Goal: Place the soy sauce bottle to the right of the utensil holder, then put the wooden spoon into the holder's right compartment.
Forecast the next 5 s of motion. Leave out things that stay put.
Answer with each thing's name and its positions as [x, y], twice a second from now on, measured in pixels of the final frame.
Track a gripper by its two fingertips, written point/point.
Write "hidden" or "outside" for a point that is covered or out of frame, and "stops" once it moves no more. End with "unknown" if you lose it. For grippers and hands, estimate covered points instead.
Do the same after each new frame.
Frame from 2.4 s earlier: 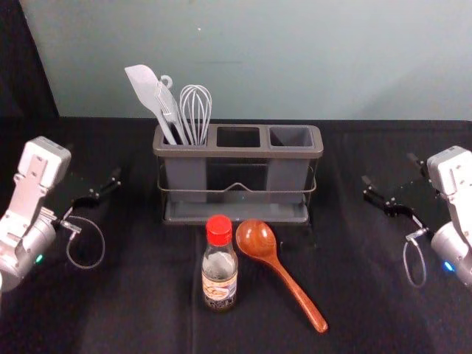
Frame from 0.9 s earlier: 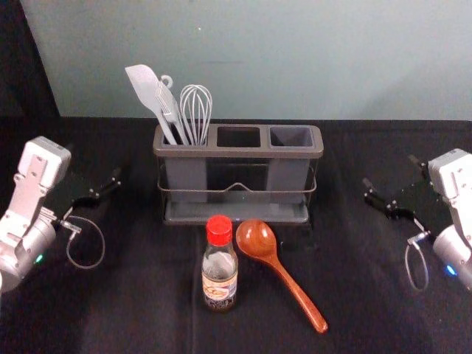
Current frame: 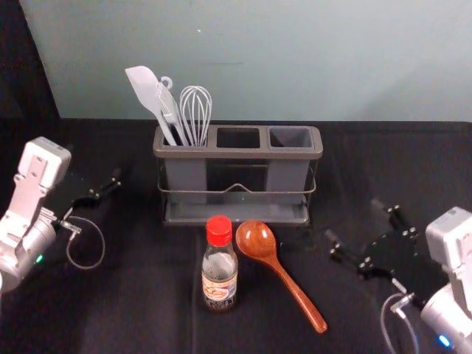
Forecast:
soy sauce bottle with red cap: [220, 265] [220, 265] [220, 265] [220, 265] [220, 265] [220, 265] [233, 250] [298, 223] [325, 203] [340, 185] [341, 176]
robot's right gripper: [334, 234]/[377, 204] [287, 266]/[330, 230] [232, 265]/[274, 224] [201, 250]/[241, 210] [190, 250]/[229, 210] [200, 237]/[222, 216] [215, 222]/[231, 207] [291, 188]/[308, 175] [346, 167]/[362, 158] [353, 143]/[369, 136] [344, 140]/[359, 134]

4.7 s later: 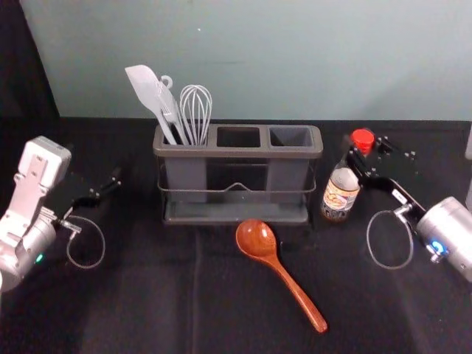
soy sauce bottle with red cap: [346, 178] [338, 175] [333, 176] stops
robot's right gripper: [349, 141]/[364, 135] [341, 139]/[356, 133] [335, 142]/[357, 132] [335, 138]/[378, 118] [290, 186]/[334, 161] [253, 222]/[295, 196] [247, 229]/[288, 203] [247, 229]/[289, 203] [252, 251]/[291, 224] [246, 248]/[284, 224] [239, 241]/[276, 220]

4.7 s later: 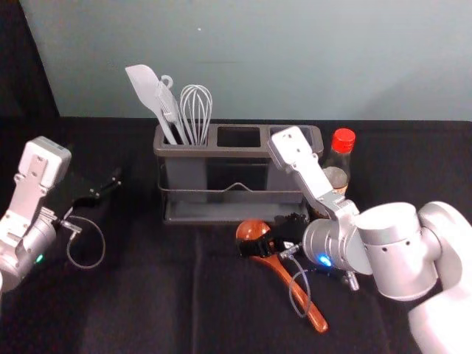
wooden spoon: [279, 270] [276, 269] [275, 268] [275, 268] [275, 268] [275, 268] [275, 269] [280, 273] [295, 264] [332, 236] [369, 203]
robot's right gripper: [242, 244]/[279, 222] [237, 241]/[274, 220] [236, 240]/[273, 218] [236, 245]/[274, 223] [233, 251]/[270, 228] [232, 249]/[269, 226] [235, 248]/[266, 229] [237, 250]/[268, 230] [248, 238]/[280, 216] [284, 211]/[320, 188] [341, 160]/[388, 137]

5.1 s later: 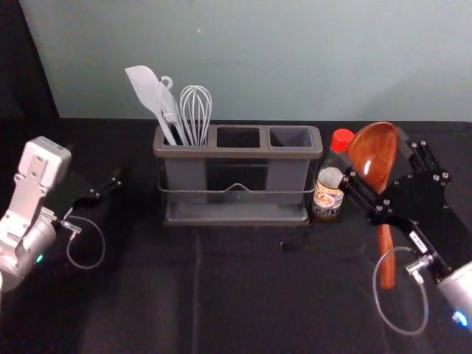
wooden spoon: [377, 196] [375, 199] [382, 175] [361, 124] [331, 79] [316, 68] [300, 57] [286, 53] [279, 79] [277, 109] [281, 122]
robot's right gripper: [344, 158]/[394, 136] [342, 160]/[392, 137] [349, 152]/[400, 130] [330, 90]/[379, 65] [295, 35]/[340, 7] [283, 3]/outside [272, 9]/outside [263, 13]/outside [255, 39]/[290, 22] [252, 73]/[286, 53] [255, 88]/[288, 66]

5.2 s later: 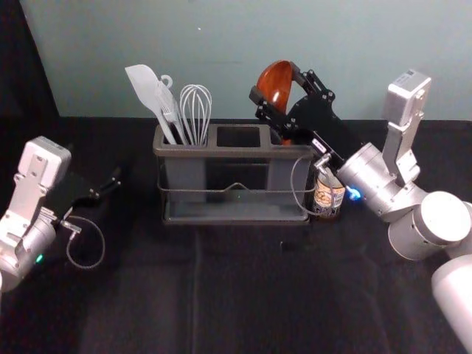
wooden spoon: [282, 126] [285, 138] [280, 136] stops
robot's right gripper: [257, 92]/[290, 69] [261, 94]/[296, 71] [260, 84]/[301, 58] [267, 50]/[312, 21] outside outside [398, 59]/[451, 40] [388, 99]/[437, 83] [375, 130]/[419, 117] [372, 136]/[416, 123] [372, 136]/[415, 123]

